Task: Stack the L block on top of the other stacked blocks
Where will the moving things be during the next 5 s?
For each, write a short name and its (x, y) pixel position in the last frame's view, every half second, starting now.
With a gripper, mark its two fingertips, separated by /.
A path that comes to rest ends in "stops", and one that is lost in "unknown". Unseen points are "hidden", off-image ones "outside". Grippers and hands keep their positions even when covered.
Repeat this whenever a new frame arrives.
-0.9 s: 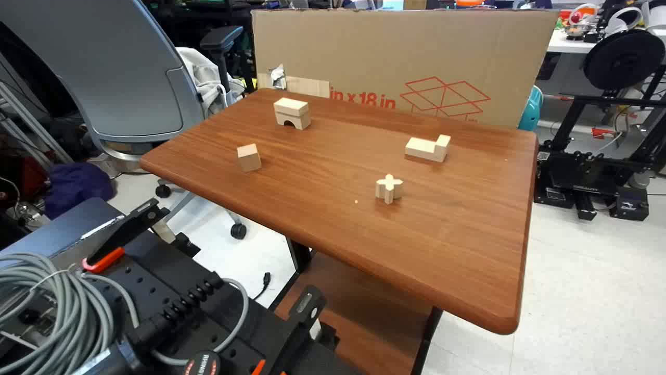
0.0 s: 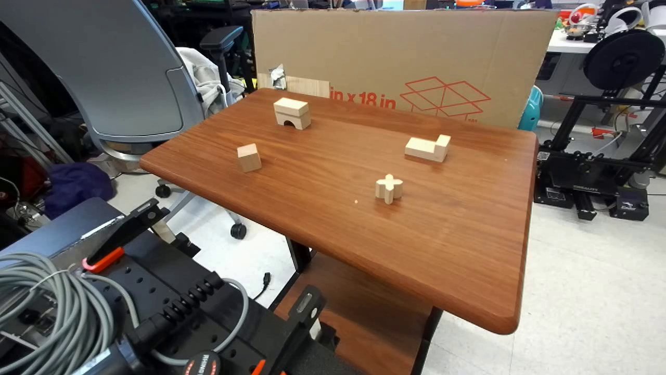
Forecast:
gripper: outside outside outside outside outside (520, 58)/(434, 53) (502, 119)/(433, 106) (486, 131)/(425, 119) (472, 145)/(414, 133) (455, 148)/(420, 140) (450, 127)/(439, 124)

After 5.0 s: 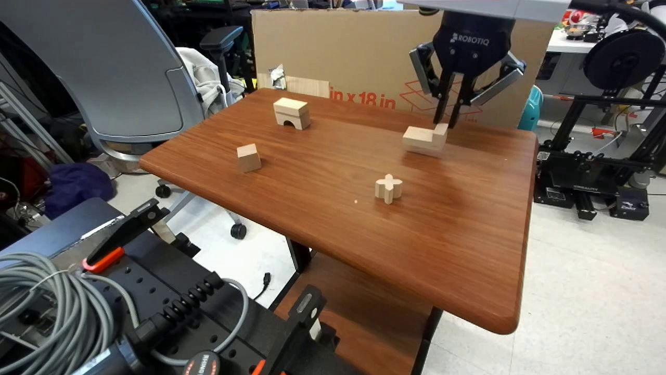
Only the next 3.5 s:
L-shaped wooden block: (426, 139) (358, 98) (290, 57) (280, 67) (290, 80) (292, 87) (290, 92) (289, 97)
gripper: (450, 127)/(439, 124) (401, 68)/(391, 64) (307, 39)/(301, 36) (294, 59)/(288, 56) (311, 71)/(304, 69) (311, 80)/(304, 78) (306, 86)/(299, 85) (311, 88)/(295, 84)

